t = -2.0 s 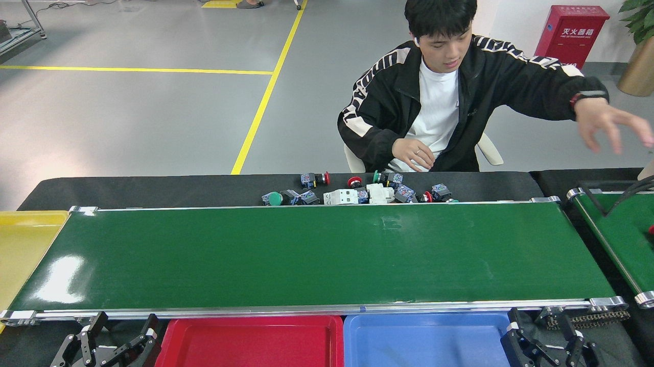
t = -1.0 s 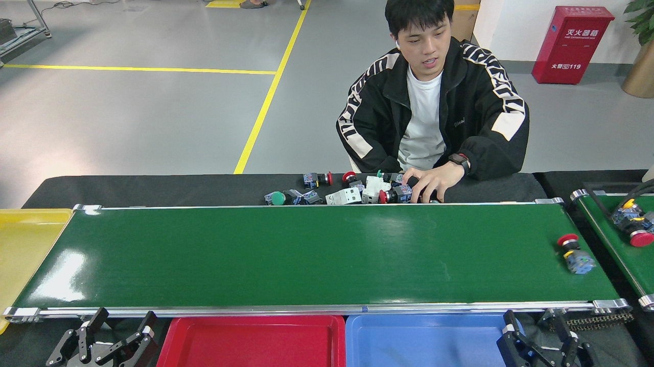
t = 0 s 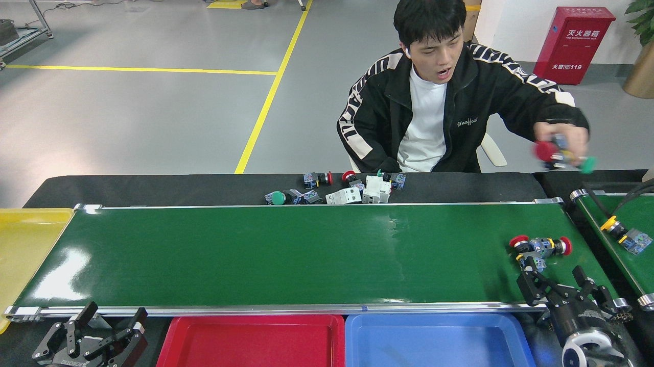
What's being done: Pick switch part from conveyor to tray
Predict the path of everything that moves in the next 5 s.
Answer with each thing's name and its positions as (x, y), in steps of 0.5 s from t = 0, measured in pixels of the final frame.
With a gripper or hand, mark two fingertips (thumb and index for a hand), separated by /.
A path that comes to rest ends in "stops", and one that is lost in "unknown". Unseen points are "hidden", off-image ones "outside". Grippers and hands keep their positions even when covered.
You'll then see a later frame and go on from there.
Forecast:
red push-button switch: (528, 255) (510, 254) (478, 263) (384, 307) (292, 340) (273, 340) (269, 339) stops
red push-button switch: (551, 247) (533, 246) (516, 245) (495, 246) (480, 249) (455, 248) (431, 248) (410, 248) (390, 247) (370, 247) (347, 248)
yellow push-button switch: (626, 236) (592, 246) (560, 256) (540, 257) (525, 260) (499, 259) (475, 258) (454, 257) (434, 256) (407, 265) (343, 320)
red push-button switch: (551, 150) hidden (647, 270) (623, 275) (582, 259) (554, 256) (528, 255) (507, 255) (487, 255) (466, 255) (442, 255)
red push-button switch: (554, 161) hidden hidden (638, 237) (618, 243) (578, 250) (550, 250) (530, 250) (509, 250) (489, 251) (465, 250)
white circuit breaker: (376, 190) (377, 190) (376, 190) (385, 191) (422, 192) hidden (649, 242) (641, 243) (614, 250) (591, 260) (566, 261)
white circuit breaker: (343, 197) (344, 197) (343, 197) (342, 197) (347, 197) (346, 197) (344, 197) (344, 197) (347, 193) (411, 187) hidden
green push-button switch: (574, 161) hidden (644, 214) (632, 215) (639, 223) (634, 224) (622, 228) (583, 225) (538, 221) (517, 221) (495, 220)
green push-button switch: (390, 179) (391, 179) (390, 180) (398, 184) (439, 188) hidden (641, 216) (633, 217) (616, 223) (585, 230) (557, 231)
red push-button switch: (354, 183) (354, 183) (353, 183) (353, 183) (362, 186) (361, 186) (359, 186) (359, 186) (358, 186) hidden (641, 141)
human hand on the left: outside outside outside outside outside outside outside outside outside (386, 145)/(378, 151) (345, 189)/(329, 192)
human hand on the right: (542, 141)/(572, 161) (572, 166)/(583, 169) (438, 150)/(454, 157) (364, 186)/(373, 199) (407, 191)/(421, 200) outside (648, 201)/(653, 196) (480, 185)/(487, 189) (343, 182)/(349, 192) (393, 187)/(404, 190) (577, 161)/(600, 155)
robot's left gripper: (98, 307)/(144, 313) (99, 310)/(146, 318) (98, 312)/(145, 319) (100, 312)/(146, 319) (109, 313)/(154, 319) (108, 313)/(154, 318) (106, 315)/(152, 321) (108, 315)/(153, 321) (109, 315)/(154, 320) (157, 300)/(199, 311) (214, 268)/(254, 279)
robot's right gripper: (577, 272)/(531, 264) (520, 256)/(495, 254) (492, 246)/(486, 246) (373, 309)/(365, 315) (354, 305)/(321, 328) (513, 262)/(472, 262) (564, 307)/(512, 301) (481, 260)/(438, 259) (436, 255)/(429, 255) (412, 261)/(409, 262) (350, 327)/(315, 357)

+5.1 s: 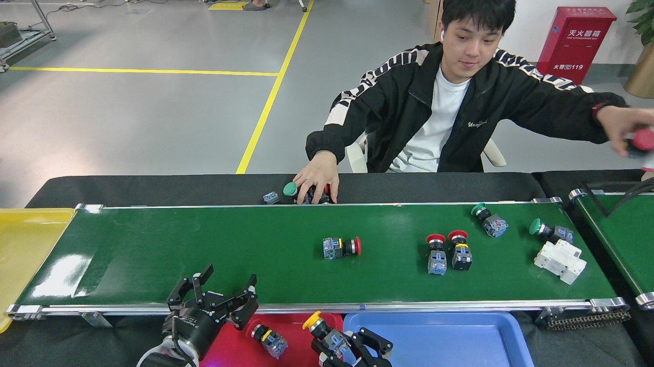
red push-button switch: (341, 248) (321, 248) (302, 248) (280, 248) (260, 248) (250, 245) (235, 281) (212, 344) (224, 354) stops
yellow push-button switch: (327, 334) (333, 317) (326, 320) (308, 331) stops
red push-button switch: (436, 255) (415, 255) (396, 255) (373, 255) (349, 255) (326, 255) (306, 255) (285, 255) (265, 256) (243, 257) (224, 256)
red push-button switch: (460, 250) (440, 251) (420, 251) (397, 251) (374, 250) (351, 250) (331, 250) (310, 251) (291, 252) (270, 252) (251, 252)
white circuit breaker: (560, 261) (540, 263) (519, 263) (497, 262) (472, 261) (450, 259) (432, 253) (415, 249) (433, 300) (494, 340) (480, 351)
white circuit breaker: hidden hidden hidden (636, 222) (623, 229) (599, 234) (575, 241) (560, 248) (543, 250) (523, 251) (503, 250)
green push-button switch: (295, 191) (356, 176) (439, 149) hidden hidden (644, 244) (622, 256) (594, 271) (573, 274) (552, 275) (530, 274)
green push-button switch: (315, 196) (378, 176) (458, 143) hidden hidden hidden (639, 230) (627, 239) (608, 256) (593, 278) (570, 277)
red push-button switch: (323, 192) hidden hidden hidden (639, 208) (627, 216) (611, 221) (597, 227) (581, 240) (562, 241) (542, 242)
green push-button switch: (271, 198) (272, 198) (273, 198) (272, 198) (270, 198) (276, 195) (408, 179) (618, 160) (642, 225) (630, 229) (598, 229)
green push-button switch: (489, 220) (471, 221) (452, 221) (432, 221) (410, 221) (388, 220) (370, 221) (351, 221) (334, 222) (314, 222) (295, 222)
green push-button switch: (552, 231) (532, 233) (513, 233) (492, 233) (469, 232) (448, 231) (429, 229) (410, 226) (393, 229) (373, 229) (354, 229)
red push-button switch: (641, 141) (646, 210) (636, 228) (609, 234) (558, 232) (521, 224) (502, 225) (484, 226) (467, 227) (446, 228) (428, 228)
human hand on the left: (334, 201)/(315, 203) (379, 179)/(365, 184) (450, 146)/(456, 152) outside (446, 157)/(445, 165) (293, 194)/(269, 196) (342, 186)/(330, 189) (425, 168)/(425, 173) outside outside outside
human hand on the right: (623, 154)/(649, 146) (643, 178)/(652, 173) (579, 129)/(610, 124) (530, 113)/(543, 121) (470, 132)/(480, 142) (389, 141)/(396, 141) (480, 135)/(494, 130) (608, 167)/(634, 157) (624, 142)/(653, 136) (463, 133)/(472, 146) (482, 173)/(489, 177)
robot's left gripper: (214, 269)/(254, 279) (227, 269)/(266, 281) (231, 265)/(270, 277) (236, 262)/(276, 273) (235, 250)/(273, 257) (250, 241)/(253, 241) (220, 259)/(222, 259) (203, 335)/(231, 358) (167, 325)/(203, 345) (127, 311)/(171, 314) (180, 276)/(220, 279)
robot's right gripper: (348, 326)/(313, 357) (352, 304)/(316, 330) (345, 304)/(309, 331) (382, 275)/(345, 294) (497, 300)/(452, 296) (492, 275)/(449, 271) (461, 255)/(421, 253) (426, 251)/(413, 252) (443, 293)/(429, 299) (525, 332)/(491, 351) (522, 273)/(486, 284)

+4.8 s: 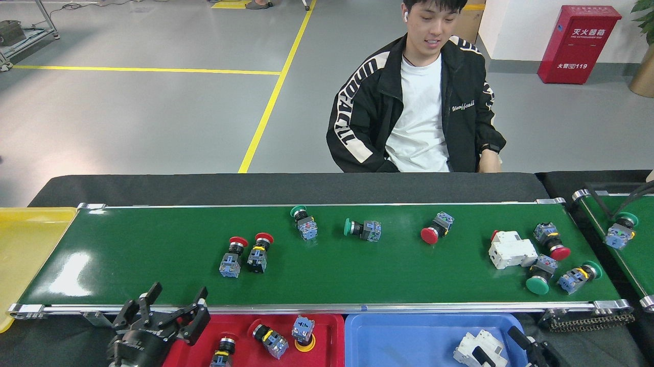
yellow push-button switch: (304, 332) (304, 331) (304, 330) (305, 330) (306, 330) (306, 331) (310, 331) (300, 329) (290, 330) stops
red push-button switch: (233, 257) (212, 256) (200, 256) (205, 308) (207, 346) hidden hidden hidden hidden hidden hidden
red push-button switch: (260, 253) (239, 252) (222, 250) (205, 249) (186, 249) (166, 249) (152, 246) (123, 249) (105, 253) (129, 259) (177, 292)
white circuit breaker: (480, 352) (480, 351) (477, 351) (478, 351) (478, 351) (480, 351) (486, 355) (481, 350) (467, 345) stops
white circuit breaker: (512, 251) (491, 250) (470, 250) (450, 250) (428, 251) (403, 252) (385, 253) (356, 251) (323, 252) (300, 253) (285, 253)
green push-button switch: (541, 274) (516, 274) (495, 274) (474, 274) (459, 272) (439, 282) (338, 342) (306, 363) (296, 364) stops
green push-button switch: (579, 277) (557, 276) (533, 277) (517, 272) (499, 269) (478, 268) (461, 270) (430, 266) (396, 264) (372, 264) (355, 262)
red push-button switch: (552, 242) (530, 242) (509, 241) (491, 241) (471, 242) (451, 243) (435, 245) (406, 241) (373, 240) (352, 240) (337, 239)
green push-button switch: (620, 230) (570, 227) (531, 224) (513, 225) (494, 225) (475, 226) (462, 227) (432, 224) (399, 222) (378, 222) (364, 223)
green push-button switch: (304, 222) (285, 222) (266, 222) (248, 222) (229, 221) (210, 221) (197, 219) (170, 222) (140, 228) (132, 226) (127, 224)
green push-button switch: (363, 229) (342, 229) (322, 229) (304, 229) (285, 229) (265, 229) (250, 227) (222, 229) (189, 235) (168, 235) (155, 234)
red push-button switch: (437, 227) (417, 228) (397, 227) (378, 227) (359, 227) (340, 228) (326, 227) (298, 227) (266, 230) (245, 230) (230, 230)
robot's left gripper: (166, 285)/(208, 290) (189, 258)/(224, 260) (204, 258)/(206, 258) (192, 280)/(194, 280) (200, 336)/(232, 364) (164, 312)/(201, 327) (119, 279)/(161, 279) (110, 257)/(151, 252) (113, 263)/(115, 263) (122, 258)/(123, 258) (164, 301)/(165, 302)
robot's right gripper: (512, 328)/(479, 345) (533, 259)/(488, 257) (521, 301)/(474, 298) (497, 272)/(455, 268) (459, 266)/(458, 266) (438, 267)/(436, 268) (351, 326)/(317, 357) (398, 257)/(358, 271) (491, 278)/(447, 278) (430, 263)/(389, 271) (372, 254)/(338, 263)

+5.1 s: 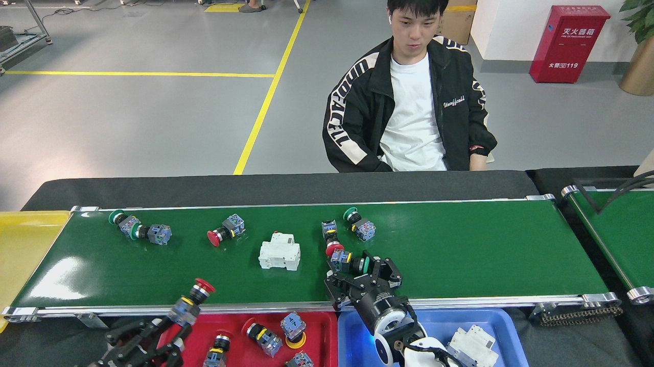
yellow push-button switch: (293, 329) (294, 329) (293, 330) (285, 326) (282, 326) stops
red push-button switch: (191, 302) (239, 340) (236, 356) (237, 356) (233, 356) (231, 357) (230, 357) (231, 357) hidden (231, 357) hidden
white circuit breaker: (280, 253) (260, 254) (239, 254) (219, 255) (195, 256) (180, 253) (180, 255) (187, 291) (299, 342) (388, 366) (388, 366)
green push-button switch: (349, 262) (343, 263) (332, 330) (312, 346) (308, 346) stops
red push-button switch: (332, 239) (316, 235) (296, 235) (275, 236) (252, 237) (228, 239) (209, 240) (192, 241) (175, 241) (153, 242) (134, 242)
green push-button switch: (360, 223) (341, 224) (322, 225) (303, 226) (279, 227) (256, 229) (235, 230) (217, 231) (200, 232) (179, 233) (161, 233)
green push-button switch: (126, 223) (108, 223) (88, 222) (70, 223) (44, 231) (15, 246) stops
green push-button switch: (151, 233) (134, 233) (114, 234) (94, 235) (70, 238) (43, 243) (17, 257) (2, 269) stops
red push-button switch: (226, 229) (207, 230) (189, 231) (169, 232) (145, 234) (121, 238) (100, 240) (82, 240) (66, 240) (43, 244) (23, 255)
robot's left gripper: (182, 319)/(184, 321) (208, 342)/outside (146, 327)/(183, 344) (136, 311)/(175, 319) (159, 274)/(196, 277) (164, 264)/(197, 264) (183, 260)/(186, 260) (171, 311)/(173, 313) (304, 354)/(306, 358) (375, 363)/outside (217, 282)/(251, 306)
robot's right gripper: (353, 254)/(343, 257) (340, 255)/(338, 256) (348, 301)/(320, 336) (403, 229)/(367, 241) (525, 275)/(481, 272) (528, 305)/(481, 303) (523, 305)/(477, 303) (535, 307)/(486, 304) (538, 315)/(490, 311) stops

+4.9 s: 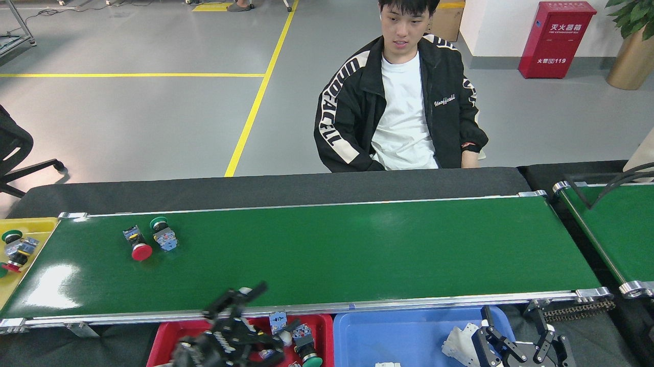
red push-button switch: (257, 339) (260, 339) (241, 346) (208, 360) (187, 365) (188, 365) (208, 361) (235, 351) (255, 343) stops
red push-button switch: hidden (215, 354) (195, 360) hidden hidden hidden hidden hidden (209, 356) stops
yellow push-button switch: (279, 328) (282, 327) (261, 334) (229, 346) (210, 355) (210, 355) (229, 347) (256, 337) (276, 330) stops
red push-button switch: hidden (234, 356) (215, 361) hidden hidden hidden hidden hidden (229, 358) stops
white circuit breaker: (467, 345) (470, 346) (448, 338) (415, 324) (395, 317) (396, 317) (414, 322) (442, 334) (464, 343) (470, 346) (470, 346)
white circuit breaker: (387, 366) (390, 366) (371, 365) (350, 364) (335, 363) (336, 363) (350, 363) (370, 364) (385, 365) stops
green push-button switch: (306, 347) (308, 346) (289, 350) (258, 357) (239, 361) (240, 360) (258, 357) (284, 352) (303, 348) stops
red push-button switch: (137, 243) (122, 242) (65, 262) (3, 300) hidden hidden (41, 304) (117, 321) (166, 330) (143, 333) (146, 344)
green push-button switch: (163, 233) (149, 232) (93, 250) (32, 281) hidden (3, 271) (47, 239) (96, 215) (131, 198) (140, 195) (140, 195)
robot's left gripper: (261, 286)/(293, 318) (127, 299)/(167, 302) (43, 307)/(89, 296) outside/(1, 326) outside outside (50, 302)/(50, 302) (142, 331)/(142, 331) (182, 338)/(189, 343) (156, 333)/(189, 353) (157, 356)/outside
robot's right gripper: (538, 313)/(490, 309) (539, 313)/(490, 308) (517, 285)/(470, 284) (465, 268)/(426, 277) (460, 269)/(423, 279) (459, 267)/(423, 276) (476, 271)/(439, 278) (509, 298)/(469, 302) (557, 319)/(513, 319) (557, 308)/(512, 308) (551, 296)/(507, 295)

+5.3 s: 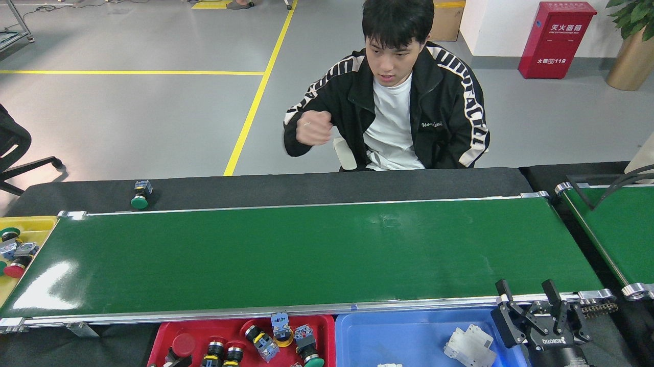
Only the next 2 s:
red push-button switch: (179, 352) (176, 338) (179, 351) stops
green push-button switch: (141, 195) (144, 194) hidden (101, 198) (3, 257)
human hand on the left: (329, 116)/(329, 126) (201, 297)/(157, 313) (138, 220)/(113, 232) (112, 202)/(91, 202) (16, 266)/(0, 261)
robot's left gripper: (191, 360)/outside (175, 330)/(204, 356) (123, 326)/(158, 338) (64, 344)/(108, 345) (81, 343)/(123, 344)
robot's right gripper: (547, 282)/(504, 281) (515, 288)/(472, 289) (520, 302)/(476, 303) (519, 299)/(475, 301) (517, 303)/(473, 306)

